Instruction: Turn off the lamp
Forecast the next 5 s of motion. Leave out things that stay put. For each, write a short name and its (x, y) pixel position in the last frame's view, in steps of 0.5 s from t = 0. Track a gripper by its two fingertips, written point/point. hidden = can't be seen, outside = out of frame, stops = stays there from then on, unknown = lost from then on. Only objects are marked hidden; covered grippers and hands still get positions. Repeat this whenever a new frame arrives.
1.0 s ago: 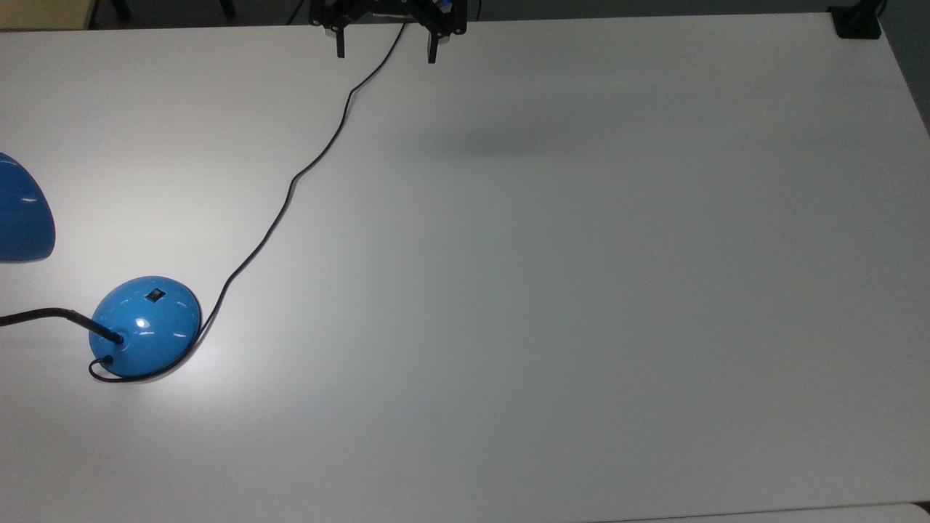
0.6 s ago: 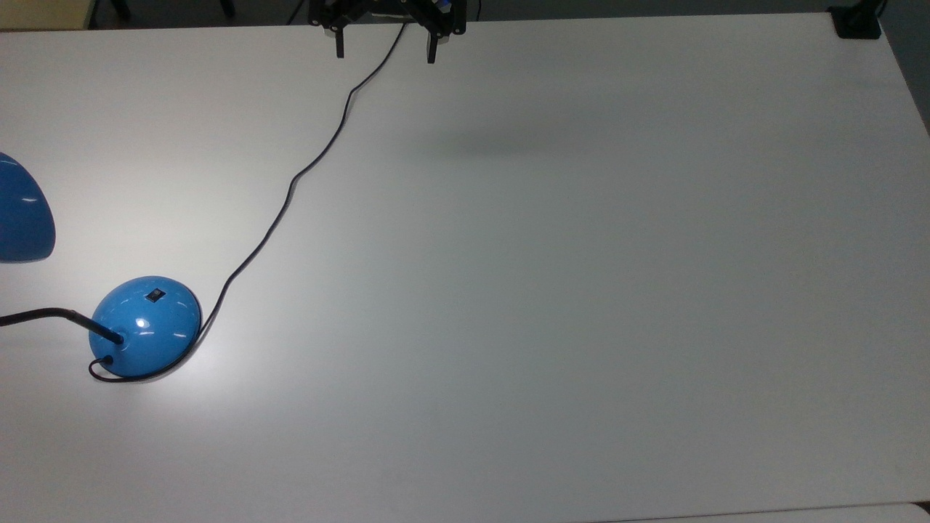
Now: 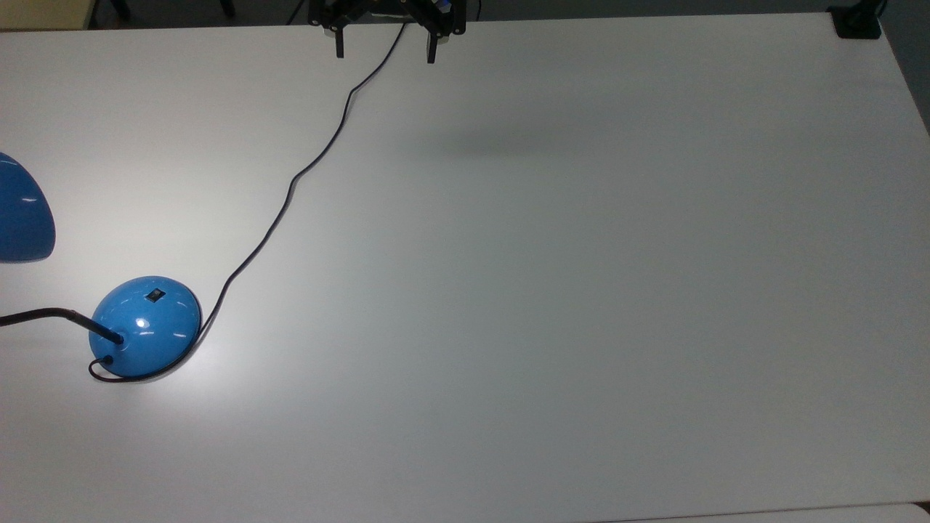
gripper: (343, 51)/(425, 55) (343, 51)/(425, 55) (344, 52)/(424, 56) (369, 62)/(400, 62) (369, 65)/(370, 65) (264, 111)/(265, 111) (191, 183)/(191, 184) (176, 249)/(176, 249) (159, 269)/(159, 269) (154, 283)/(154, 283) (152, 288)/(153, 289)

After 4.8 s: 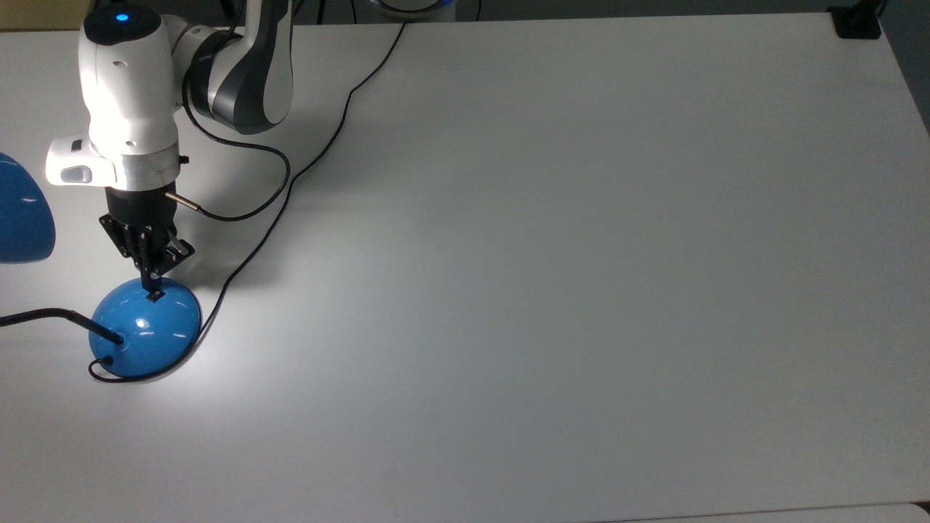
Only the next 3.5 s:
gripper: (152, 288)/(153, 288) (154, 289)/(155, 289) (175, 285)/(175, 285) (296, 240)/(297, 240) (394, 163)/(398, 163) (400, 107)/(442, 106) (372, 73)/(452, 75) (345, 63)/(427, 68)

